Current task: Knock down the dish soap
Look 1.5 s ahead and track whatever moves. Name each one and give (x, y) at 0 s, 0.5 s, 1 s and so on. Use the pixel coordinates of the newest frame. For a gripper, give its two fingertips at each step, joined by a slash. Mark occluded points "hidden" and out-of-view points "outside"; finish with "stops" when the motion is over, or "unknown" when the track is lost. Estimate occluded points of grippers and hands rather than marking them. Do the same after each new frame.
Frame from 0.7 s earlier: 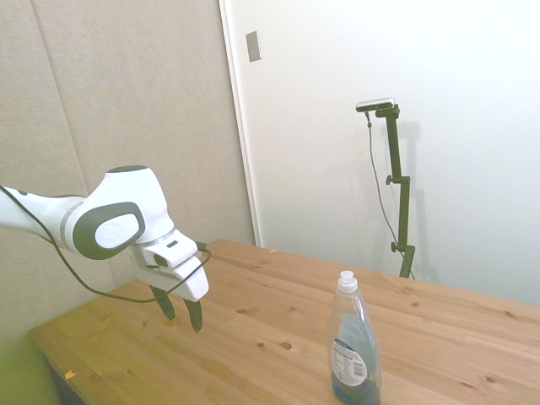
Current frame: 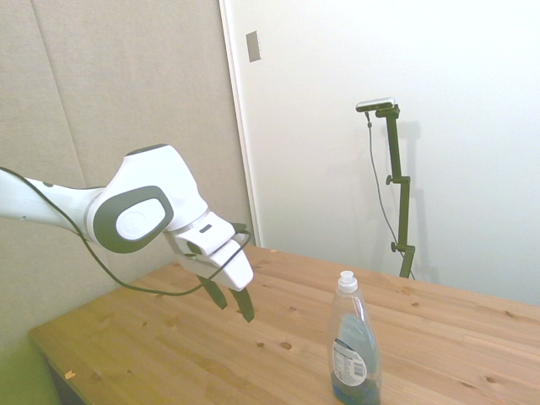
gripper: (246, 313)/(222, 302) (292, 334)/(266, 318) (313, 349)/(296, 338) (331, 338)/(328, 337)

